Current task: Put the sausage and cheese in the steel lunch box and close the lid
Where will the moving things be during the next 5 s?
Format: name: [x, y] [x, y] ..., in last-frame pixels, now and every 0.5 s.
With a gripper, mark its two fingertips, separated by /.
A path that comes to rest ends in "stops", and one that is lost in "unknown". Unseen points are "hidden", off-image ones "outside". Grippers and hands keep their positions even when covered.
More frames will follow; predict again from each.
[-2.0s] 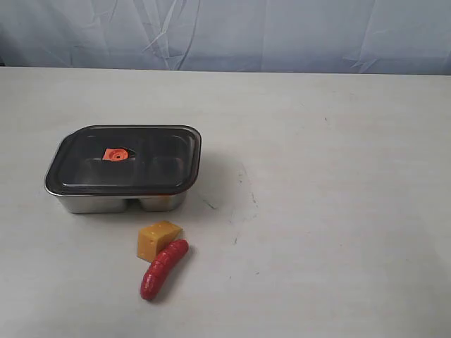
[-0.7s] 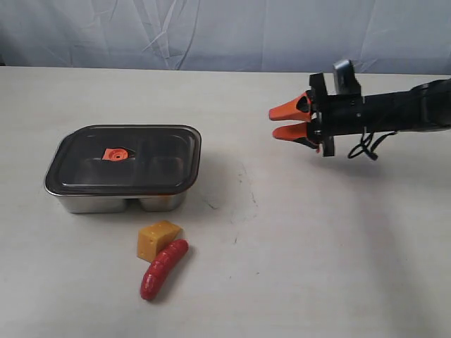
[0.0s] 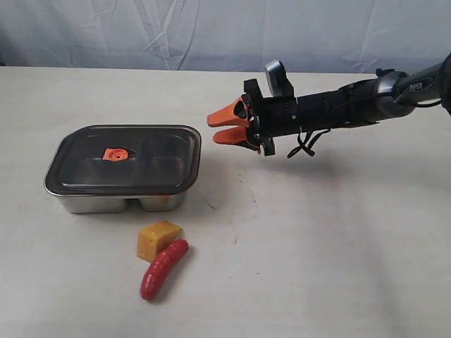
dark transparent lid with orange valve: [124, 159] [124, 159] [123, 158] [133, 146] [143, 134] [189, 88] [256, 56] [262, 96] [260, 144] [248, 180] [242, 196]
robot's right gripper: [208, 119]/[216, 137] [183, 145]/[194, 161] [186, 149]/[190, 156] [190, 146]/[194, 153] [198, 119]/[201, 126] [236, 36]/[238, 43] [290, 25]/[295, 19] [263, 75]/[265, 66] [250, 170]/[252, 161] [232, 221]/[234, 213] [225, 227]/[230, 205]

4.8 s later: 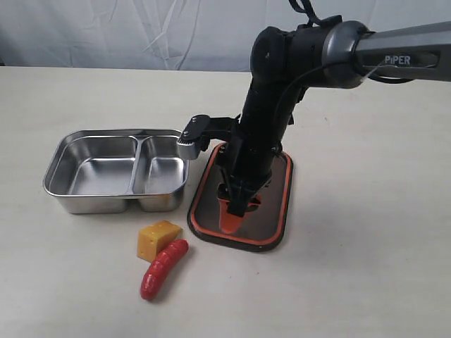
red sausage: [163, 269] [163, 269] [163, 269] [163, 269] [163, 269] [163, 269] [163, 269] [163, 269] [173, 271] [181, 280] [146, 186]
robot's left gripper: outside outside outside outside [32, 200]/[33, 200] [143, 238]/[143, 238] [131, 257]/[152, 266] [132, 267]/[169, 277] [162, 276]/[192, 289] [171, 285]/[192, 294] [139, 190]/[160, 202]
robot's right gripper: [226, 230]/[231, 209] [214, 181]/[214, 181] [221, 143]/[221, 143] [240, 149]/[240, 149] [242, 150]/[242, 150] [252, 151]/[252, 151] [265, 143]/[265, 143] [266, 140]/[266, 140] [266, 140]/[267, 140] [266, 140]/[267, 140] [274, 127]/[274, 127]

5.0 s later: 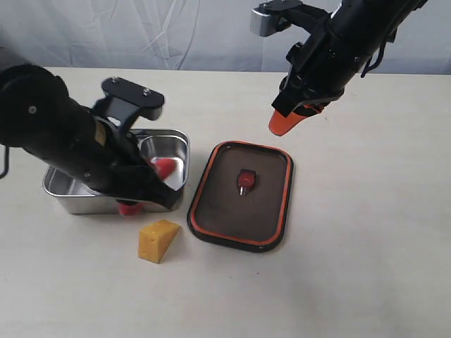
red sausage: [146, 186] [71, 137] [82, 153] [94, 168] [86, 168] stops
yellow cheese wedge: [159, 240] [159, 240] [159, 240] [159, 240] [159, 240] [159, 240] [161, 219] [167, 167] [168, 152] [165, 168] [166, 176]
robot's left gripper: [139, 190]/[160, 202] [60, 141]/[84, 149] [81, 150]/[101, 159] [74, 151]/[110, 165] [101, 206]/[138, 210] [133, 228]/[167, 245] [144, 245]/[166, 255] [160, 193]/[183, 204] [144, 153]/[165, 166] [153, 158]/[174, 171] [154, 157]/[169, 166]
robot's right gripper: [274, 127]/[274, 127] [276, 126]/[276, 125] [276, 126]/[276, 125] [276, 126]/[276, 125] [280, 126]/[280, 126] [280, 126]/[280, 126] [280, 127]/[281, 126] [284, 125]/[284, 125] [286, 124]/[286, 124] [286, 125]/[286, 125] [310, 116]/[310, 116]

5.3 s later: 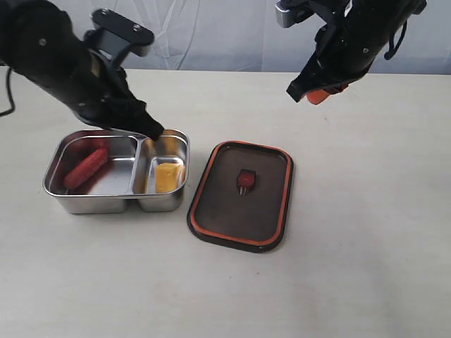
dark transparent lid with orange valve: [242, 196] [242, 196] [242, 196] [242, 196] [245, 195] [243, 172] [237, 145] [230, 122] [218, 117] [207, 114] [198, 113]
robot's left gripper: [128, 123]/[128, 123] [70, 146]/[71, 146] [58, 154]/[59, 155] [58, 154]/[59, 154] [58, 154]/[59, 154] [59, 155]/[60, 155] [55, 114]/[93, 121] [107, 91]/[127, 77] [134, 95]/[147, 76] [160, 103]/[177, 89] [166, 102]/[177, 95]
robot's right gripper: [312, 98]/[315, 96] [308, 142]/[332, 129] [283, 147]/[306, 139] [277, 161]/[299, 154] [278, 163]/[295, 158] [284, 161]/[291, 158] [290, 116]/[297, 113] [269, 87]/[276, 87] [257, 85]/[265, 85] [252, 85]/[259, 84] [243, 83]/[250, 83]

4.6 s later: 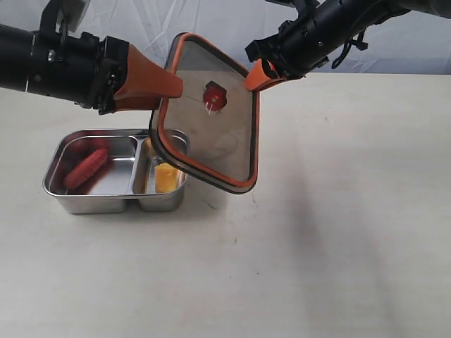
dark transparent lid with orange valve: [206, 114] [196, 113] [191, 113] [180, 110] [130, 92] [81, 75] [95, 119] [115, 142] [116, 161] [114, 169] [115, 178]
robot's left gripper: [162, 103]/[180, 89] [166, 103]/[173, 99] [166, 103]/[173, 100] [165, 104]/[171, 101] [145, 76]/[152, 77] [63, 52]/[68, 64] [93, 92]/[95, 106] [100, 151]/[101, 164] [108, 185]/[109, 199] [108, 199]/[110, 216] [90, 188]/[96, 219]
robot's right gripper: [248, 84]/[255, 84] [241, 82]/[248, 82] [239, 82]/[246, 81] [230, 85]/[248, 84] [265, 37]/[284, 38] [292, 27]/[311, 27] [301, 34]/[321, 31] [302, 34]/[322, 31] [303, 34]/[322, 30] [297, 37]/[316, 34] [294, 38]/[313, 36]

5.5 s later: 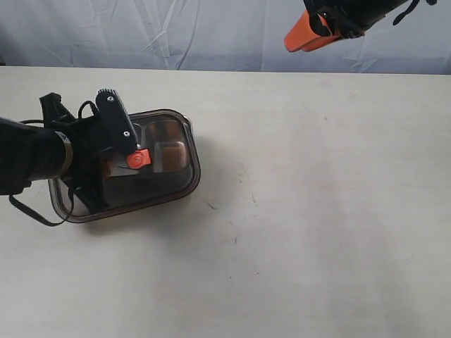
dark transparent lid with orange valve: [124, 168] [122, 159] [123, 159] [123, 160] [123, 160] [123, 160] [124, 158] [126, 149] [129, 141] stops
robot's left gripper: [95, 142]/[108, 168] [92, 96]/[107, 123] [73, 74]/[88, 94] [9, 160]/[10, 160] [37, 238]/[37, 239] [72, 236]/[72, 236] [79, 218]/[79, 218] [87, 189]/[87, 190] [76, 182]/[76, 182] [68, 155]/[68, 155] outside/[0, 135]
robot's right gripper: [287, 42]/[304, 42] [286, 44]/[303, 43] [285, 45]/[298, 45] [291, 47]/[291, 47] [289, 50]/[289, 50] [289, 51]/[289, 51] [289, 51]/[289, 51] [288, 53]/[289, 53] [288, 53]/[288, 53] [257, 108]/[257, 108] [231, 141]/[231, 141]

